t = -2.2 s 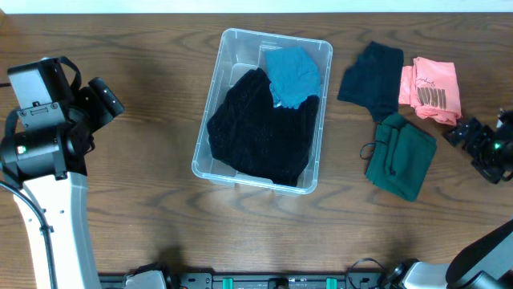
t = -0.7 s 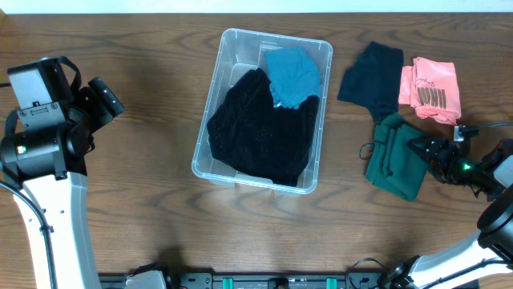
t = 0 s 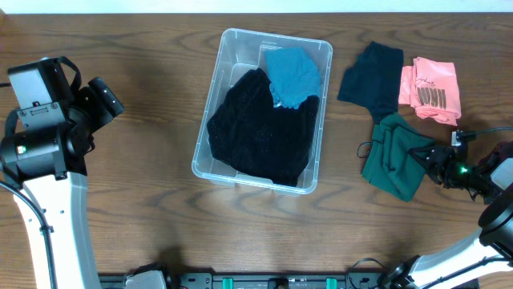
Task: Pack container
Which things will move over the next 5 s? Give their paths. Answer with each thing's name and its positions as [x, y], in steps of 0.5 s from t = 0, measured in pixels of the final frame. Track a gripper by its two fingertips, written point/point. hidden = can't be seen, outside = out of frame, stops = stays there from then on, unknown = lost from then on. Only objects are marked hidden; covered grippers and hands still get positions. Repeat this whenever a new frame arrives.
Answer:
dark green folded cloth: [397, 157] [395, 120] [394, 84] [351, 76] [269, 106] [269, 115] [270, 123] [271, 126] stops
robot's right gripper: [410, 152]/[414, 158] [410, 155]/[411, 155] [436, 93]/[437, 93] [353, 63]/[353, 63] [279, 91]/[279, 91] [281, 103]/[282, 103] [265, 103]/[281, 109] [306, 82]/[328, 88] [292, 82]/[298, 80] [265, 102]/[266, 102] [256, 107]/[256, 107]

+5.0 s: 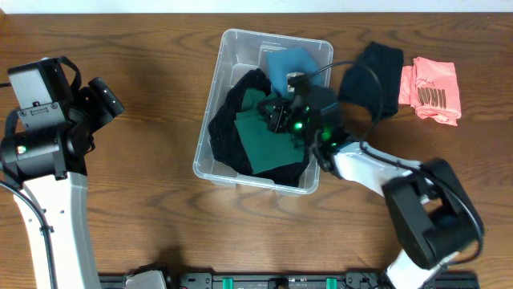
pink printed shirt: [431, 90] [431, 90] [431, 90] [431, 90] [431, 90] [431, 90] [426, 85] [423, 83] [423, 83] [423, 83] [422, 77]
robot's right gripper: [256, 107]/[256, 107] [256, 79]/[267, 78] [391, 47]/[409, 62] [454, 84]/[471, 103] [477, 53]/[489, 76] [454, 84]/[470, 107] [427, 86]/[446, 101] [424, 86]/[438, 99] [438, 87]/[455, 105] [441, 86]/[449, 103] [423, 84]/[427, 95]

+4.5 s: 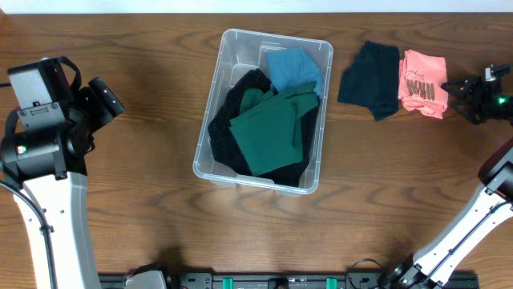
pink printed shirt: [423, 83] [422, 77] [421, 71] [372, 53] [270, 30] [244, 50] [248, 62] [250, 74] [251, 75] stops
navy folded cloth: [371, 79] [366, 77] [361, 75] stops
robot's right gripper: [441, 86]/[449, 103] [423, 84]/[427, 95] [418, 93]/[419, 94] [389, 20]/[390, 20] [266, 24]/[267, 23] [251, 58]/[252, 58] [260, 71]/[261, 70] [261, 87]/[262, 86] [257, 79]/[276, 66] [260, 51]/[260, 51] [261, 81]/[261, 81]

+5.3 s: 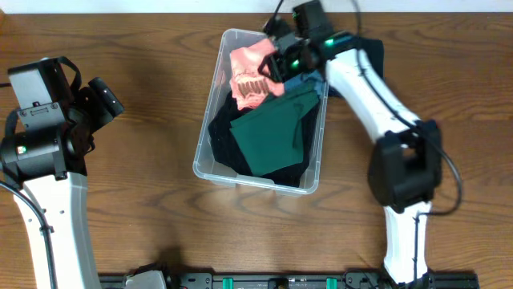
navy folded cloth: [358, 73] [358, 73] [358, 73] [354, 71] [350, 70] [347, 68] [344, 67] [343, 67] [343, 67] [338, 62] [326, 47]
robot's right gripper: [259, 68]/[269, 63] [371, 21]/[404, 25] [381, 67]/[404, 80] [359, 65]/[376, 77] [356, 68]/[366, 78] [353, 67]/[368, 84] [336, 59]/[353, 72] [342, 61]/[353, 75] [341, 71]/[346, 76] [344, 76]/[344, 76] [371, 23]/[371, 23]

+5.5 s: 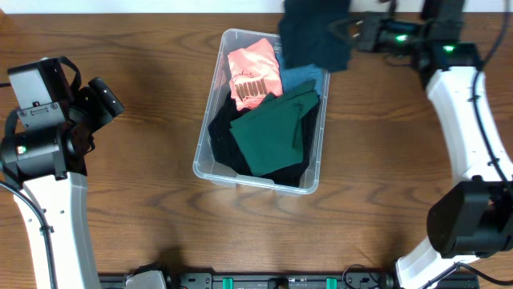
navy folded cloth: [315, 32] [285, 46] [270, 58] [261, 68] [254, 76] stops
robot's right gripper: [323, 30]/[323, 30] [276, 71]/[277, 71] [272, 71]/[276, 70] [261, 69]/[261, 69] [257, 88]/[262, 86] [301, 49]/[314, 47] [243, 61]/[243, 61] [254, 76]/[254, 76] [257, 67]/[259, 66] [309, 46]/[339, 27] [326, 83]/[370, 55]

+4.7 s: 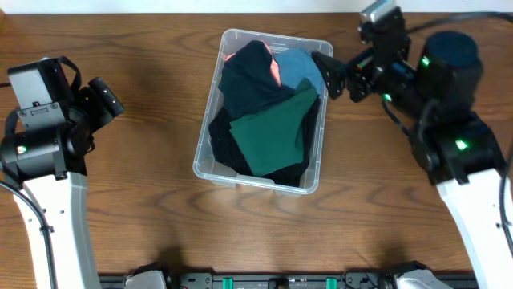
robot's left gripper: [62, 120]/[105, 94] [62, 120]/[105, 94] [62, 120]/[105, 94] [62, 120]/[105, 94] [62, 120]/[105, 94] [62, 120]/[105, 94] [62, 120]/[105, 94] [62, 120]/[105, 94] [59, 132]/[106, 106] [83, 166]/[141, 163] [124, 172]/[169, 171]
robot's right gripper: [317, 56]/[362, 26] [342, 75]/[390, 52] [398, 70]/[456, 57] [389, 134]/[442, 125] [377, 164]/[424, 157] [369, 169]/[412, 164] stops

